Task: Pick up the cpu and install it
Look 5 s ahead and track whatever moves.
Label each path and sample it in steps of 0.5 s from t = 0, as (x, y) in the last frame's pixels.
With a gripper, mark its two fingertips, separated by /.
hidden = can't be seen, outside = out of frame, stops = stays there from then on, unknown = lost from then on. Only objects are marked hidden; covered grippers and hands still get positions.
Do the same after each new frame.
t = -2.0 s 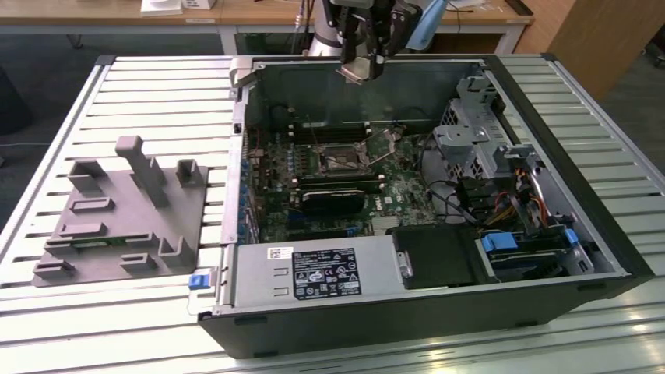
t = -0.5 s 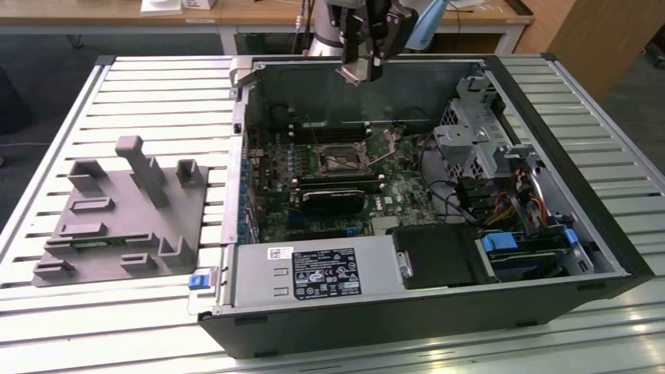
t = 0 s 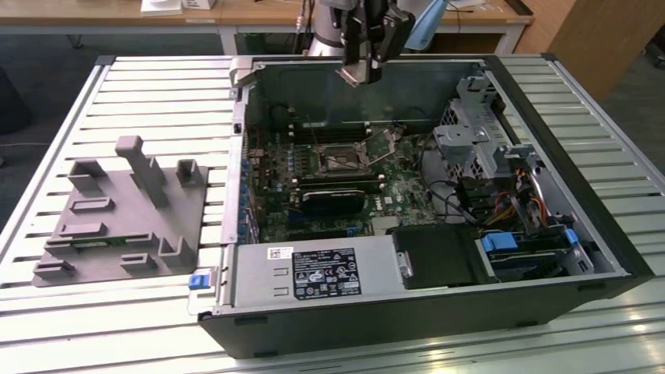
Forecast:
square silver CPU: (359, 72) (359, 74) (359, 77) (358, 79) (357, 81) (357, 84) (356, 88) (356, 91) (355, 95) (354, 99) (353, 103)
gripper: (371, 102)/(352, 86) (370, 106)/(353, 89) (368, 108)/(354, 91) (367, 110)/(355, 92) (365, 113)/(356, 94) (364, 116)/(356, 97) (361, 119)/(356, 100) (360, 122)/(355, 103) (360, 125)/(354, 106) (360, 128)/(353, 109) (359, 132)/(352, 114)

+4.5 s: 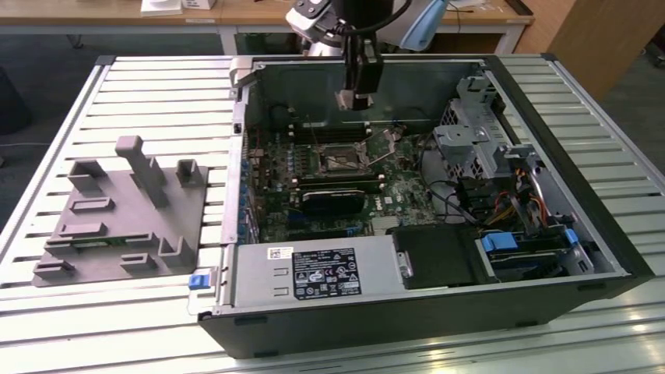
square silver CPU: (354, 99) (353, 103) (353, 106) (352, 110) (351, 114) (350, 118) (350, 122) (349, 126) (348, 129) (348, 132) (347, 135)
gripper: (360, 128)/(353, 109) (359, 132)/(352, 114) (358, 135)/(352, 116) (357, 138)/(352, 120) (357, 142)/(351, 123) (356, 146)/(351, 127) (356, 149)/(351, 130) (355, 153)/(350, 134) (354, 155)/(349, 137) (352, 158)/(348, 140) (352, 161)/(347, 143)

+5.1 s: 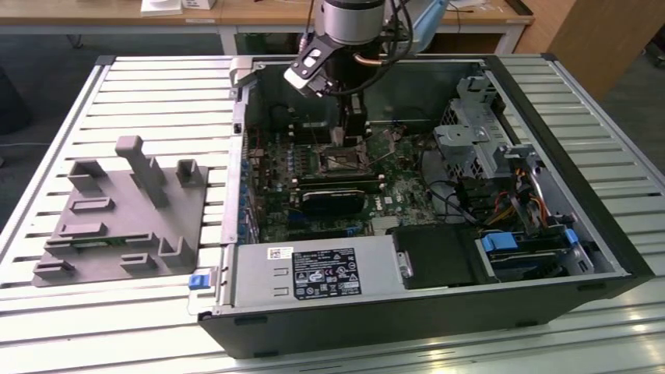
square silver CPU: (347, 135) (346, 138) (345, 141) (345, 143) (345, 145) (344, 148) (344, 149) (344, 151) stops
gripper: (352, 162)/(347, 144) (351, 165)/(347, 147) (351, 168)/(347, 150) (351, 170)/(346, 152) (351, 171)/(346, 153) (351, 173)/(346, 155) (350, 175)/(346, 157) (350, 177)/(345, 159) stops

